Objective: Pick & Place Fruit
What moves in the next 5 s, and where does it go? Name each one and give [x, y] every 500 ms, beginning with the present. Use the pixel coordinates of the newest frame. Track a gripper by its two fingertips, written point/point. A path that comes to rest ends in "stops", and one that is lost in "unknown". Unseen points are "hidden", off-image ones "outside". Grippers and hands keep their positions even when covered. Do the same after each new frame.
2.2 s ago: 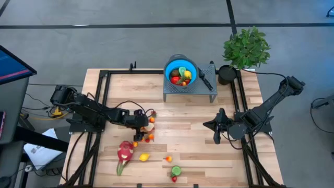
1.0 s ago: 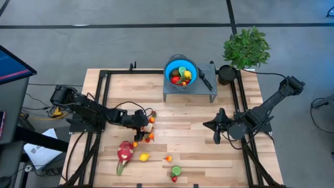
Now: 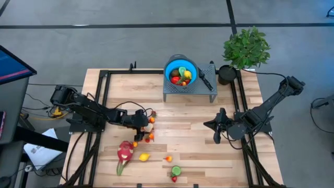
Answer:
red and white apple piece: [148, 127] [148, 125] [148, 125] [149, 125] [156, 125] [173, 110] [176, 78] [175, 72] [174, 72] [172, 74] [172, 75]
robot's left gripper: [150, 123]/[149, 133] [150, 122]/[150, 131] [151, 122]/[151, 131] [151, 123]/[151, 131] [159, 122]/[159, 130] [177, 105]/[178, 114] [176, 69]/[180, 78] [176, 68]/[180, 75] [175, 66]/[180, 74] [176, 68]/[180, 76] [161, 85]/[163, 93]
robot's right gripper: [204, 124]/[204, 124] [204, 124]/[204, 124] [204, 123]/[204, 123] [204, 123]/[204, 123] [204, 123]/[204, 123] [204, 123]/[204, 123] [204, 122]/[204, 122] [203, 117]/[203, 117] [202, 116]/[202, 116] [203, 118]/[203, 118] [203, 119]/[203, 119]

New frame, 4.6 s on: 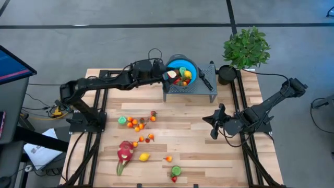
robot's left gripper: [175, 70]/[179, 78] [157, 91]/[159, 99] [148, 112]/[150, 117] [152, 117]/[153, 121] [161, 126]/[161, 130] [154, 117]/[155, 120] [152, 111]/[156, 119] [147, 114]/[152, 121] [152, 118]/[157, 125] stops

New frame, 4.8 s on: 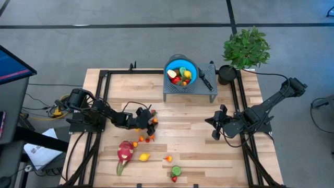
yellow-orange cherry: [154, 120] [155, 120] [155, 120] [155, 120] [156, 120] [160, 119] [170, 113] [168, 83] [170, 72] [173, 74] [175, 81]
robot's left gripper: [154, 116]/[158, 123] [155, 118]/[157, 123] [155, 119]/[157, 122] [155, 119]/[157, 123] [155, 119]/[157, 123] [161, 117]/[163, 121] [172, 112]/[174, 116] [168, 78]/[171, 83] [171, 67]/[174, 71] [171, 66]/[175, 70] [172, 66]/[177, 72]

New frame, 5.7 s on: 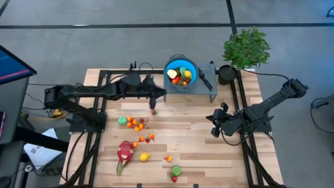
robot's left gripper: [167, 91]/[167, 93] [158, 111]/[159, 112] [153, 115]/[153, 115] [149, 116]/[149, 118] [148, 113]/[150, 122] [148, 110]/[151, 119] [151, 109]/[154, 118] [153, 107]/[156, 115] [153, 108]/[156, 116] [153, 110]/[155, 116] [153, 111]/[155, 115]

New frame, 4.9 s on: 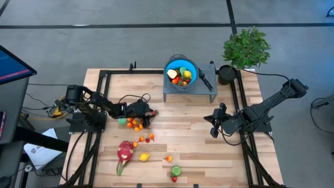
red strawberry: [154, 113] [154, 112] [154, 112] [154, 112] [154, 112] [155, 112] [155, 112] [156, 112] [161, 112] [161, 106] [161, 101]
robot's left gripper: [153, 111]/[155, 116] [153, 110]/[155, 116] [154, 107]/[156, 115] [154, 108]/[156, 116] [156, 110]/[158, 116] [155, 110]/[157, 116] [155, 111]/[157, 115] [156, 111]/[157, 115] [163, 112]/[163, 116] [165, 105]/[165, 110] [164, 100]/[164, 105]

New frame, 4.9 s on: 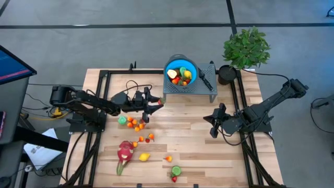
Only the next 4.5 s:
red strawberry: [161, 102] [163, 99] [168, 89] [170, 83] [173, 76] [176, 76] [178, 75] [184, 78] stops
robot's left gripper: [164, 100]/[164, 105] [166, 97]/[166, 102] [170, 87]/[171, 92] [172, 80]/[173, 85] [175, 75]/[177, 79] [178, 70]/[181, 74] [177, 71]/[180, 76] [177, 71]/[180, 76] [179, 74]/[180, 75] [182, 80]/[182, 80]
robot's right gripper: [204, 118]/[204, 118] [204, 118]/[204, 118] [204, 118]/[204, 118] [204, 118]/[204, 118] [204, 118]/[204, 118] [204, 118]/[204, 118] [204, 118]/[204, 118] [204, 119]/[204, 119] [203, 116]/[203, 116] [207, 107]/[207, 107]

